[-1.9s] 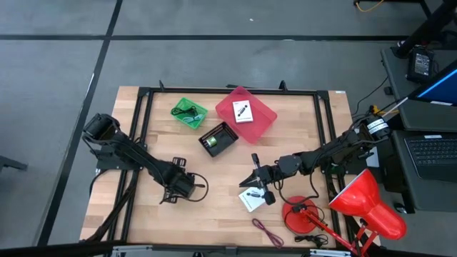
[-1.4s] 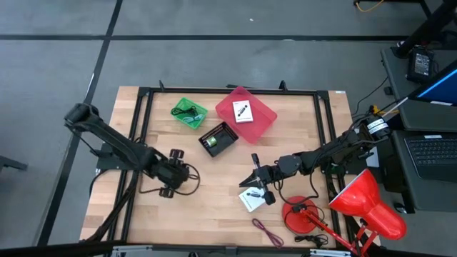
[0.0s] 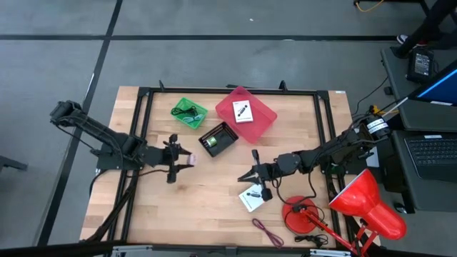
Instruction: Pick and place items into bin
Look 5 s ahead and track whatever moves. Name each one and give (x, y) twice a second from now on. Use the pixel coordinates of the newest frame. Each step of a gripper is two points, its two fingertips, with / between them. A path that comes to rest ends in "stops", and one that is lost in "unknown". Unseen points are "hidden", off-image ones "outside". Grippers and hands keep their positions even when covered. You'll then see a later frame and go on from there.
small pink cube charger: (191, 160) (204, 146) (214, 132) (221, 128) (223, 132) (221, 134) stops
robot's left gripper: (194, 155)/(194, 165) (205, 142)/(207, 151) (214, 129)/(216, 138) (221, 124)/(223, 132) (223, 130)/(224, 138) (223, 130)/(225, 139) (226, 129)/(227, 138) (217, 142)/(217, 148) (216, 160)/(216, 161) (218, 175)/(218, 175) (222, 182)/(222, 182)
robot's right gripper: (238, 180)/(238, 180) (235, 167)/(235, 167) (234, 158)/(234, 158) (235, 153)/(235, 153) (235, 154)/(235, 154) (235, 154)/(235, 154) (235, 154)/(235, 154) (239, 161)/(239, 161) (243, 165)/(243, 165) (256, 181)/(256, 181) (266, 193)/(266, 193)

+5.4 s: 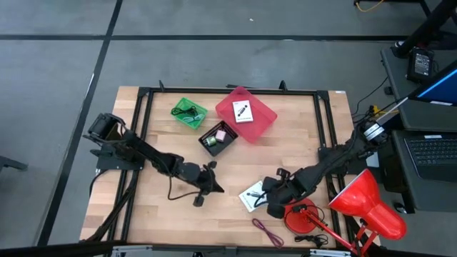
robot's left gripper: (224, 192)/(224, 192) (225, 190)/(225, 190) (225, 189)/(225, 189) (225, 189)/(225, 189) (225, 187)/(226, 190) (230, 186)/(232, 192) (237, 196)/(239, 202) (238, 194)/(240, 199) (238, 193)/(241, 199) (238, 192)/(240, 198) (242, 197)/(244, 203)

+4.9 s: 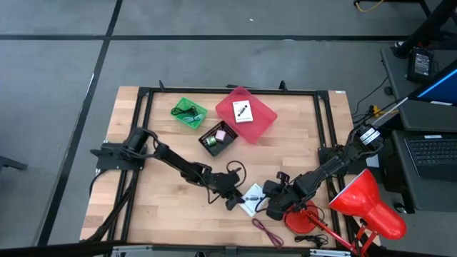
white product box: (253, 200) (253, 201) (253, 201) (252, 201) (251, 202) (251, 202) (250, 204) (250, 206) (249, 207) (247, 206) (246, 205)
robot's left gripper: (241, 197)/(244, 202) (239, 197)/(241, 203) (236, 202)/(239, 207) (236, 202)/(240, 206) (235, 205)/(238, 209) (236, 203)/(238, 207) (239, 204)/(239, 204) (238, 200)/(238, 200) (237, 198)/(237, 198) (235, 196)/(235, 196) (229, 197)/(229, 197)
robot's right gripper: (268, 197)/(268, 197) (268, 197)/(268, 197) (268, 197)/(268, 197) (266, 197)/(266, 197) (265, 196)/(265, 196) (265, 197)/(265, 197) (265, 196)/(265, 196) (261, 190)/(261, 190) (260, 181)/(260, 181) (259, 203)/(259, 203) (256, 210)/(256, 210)

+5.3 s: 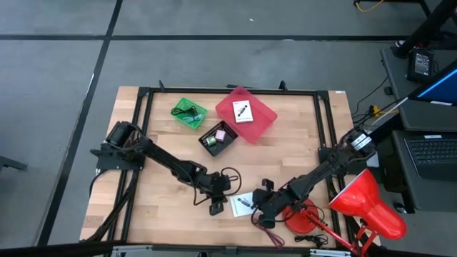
white product box: (245, 204) (246, 196) (251, 191) stops
robot's left gripper: (227, 201)/(227, 202) (227, 199)/(227, 199) (228, 194)/(228, 194) (230, 193)/(230, 193) (230, 193)/(230, 193) (230, 192)/(230, 192) (230, 189)/(231, 192) (231, 187)/(234, 192) (235, 187)/(237, 192) (233, 191)/(235, 196) (231, 187)/(234, 192)
robot's right gripper: (254, 206)/(254, 206) (255, 197)/(255, 197) (259, 193)/(259, 193) (264, 198)/(264, 198) (266, 197)/(266, 197) stops

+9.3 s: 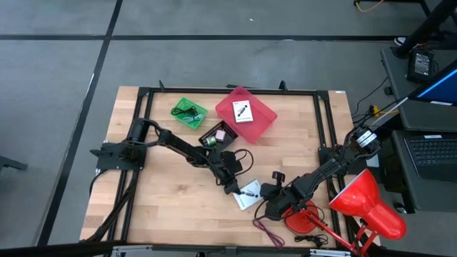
white product box: (248, 195) (248, 193) (241, 174) (233, 155) (222, 142) (214, 135) (211, 130) (211, 120) (214, 122) stops
robot's left gripper: (240, 193)/(240, 194) (239, 191)/(239, 191) (232, 171)/(232, 172) (223, 157)/(223, 158) (212, 144)/(212, 145) (203, 139)/(203, 140) (202, 134)/(202, 135) (202, 125)/(202, 126) (207, 126)/(207, 127) stops
robot's right gripper: (265, 194)/(265, 194) (267, 192)/(267, 192) (265, 186)/(265, 186) (262, 183)/(262, 183) (254, 179)/(254, 179) (245, 167)/(245, 167) (240, 153)/(240, 153) (235, 139)/(235, 134) (223, 134)/(223, 127) (222, 130)/(222, 122) (222, 130)/(222, 123)

